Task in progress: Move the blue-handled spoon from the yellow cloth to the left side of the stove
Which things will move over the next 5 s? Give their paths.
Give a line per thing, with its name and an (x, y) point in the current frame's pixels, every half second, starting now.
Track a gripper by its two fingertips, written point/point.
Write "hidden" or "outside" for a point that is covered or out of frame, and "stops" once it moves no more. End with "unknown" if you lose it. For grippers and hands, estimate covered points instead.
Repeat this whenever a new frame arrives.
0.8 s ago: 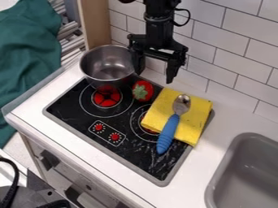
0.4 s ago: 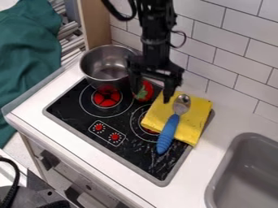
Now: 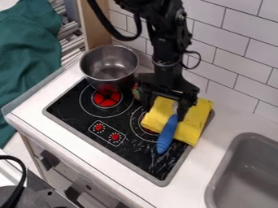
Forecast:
blue-handled spoon: (173, 124) (173, 123) (174, 122) (174, 122) (174, 122) (174, 122) (174, 122) (174, 122) (174, 122) (172, 121) (164, 117)
black robot gripper: (147, 111)/(180, 121) (152, 117)/(181, 126) (157, 123)/(182, 131) (159, 127)/(183, 134) (151, 125)/(179, 134) (144, 122)/(176, 133) (143, 141)/(177, 150) (145, 152)/(178, 160) (151, 153)/(174, 158) (151, 149)/(170, 152) (142, 139)/(160, 143)

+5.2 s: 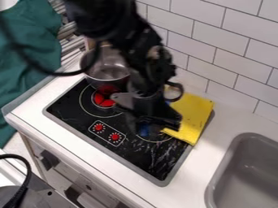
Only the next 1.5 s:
blue-handled spoon: (157, 112) (106, 122) (91, 127) (94, 124)
black robot gripper: (134, 133)/(152, 137) (82, 145)/(98, 149) (68, 149)/(87, 153) (69, 138)/(98, 143)

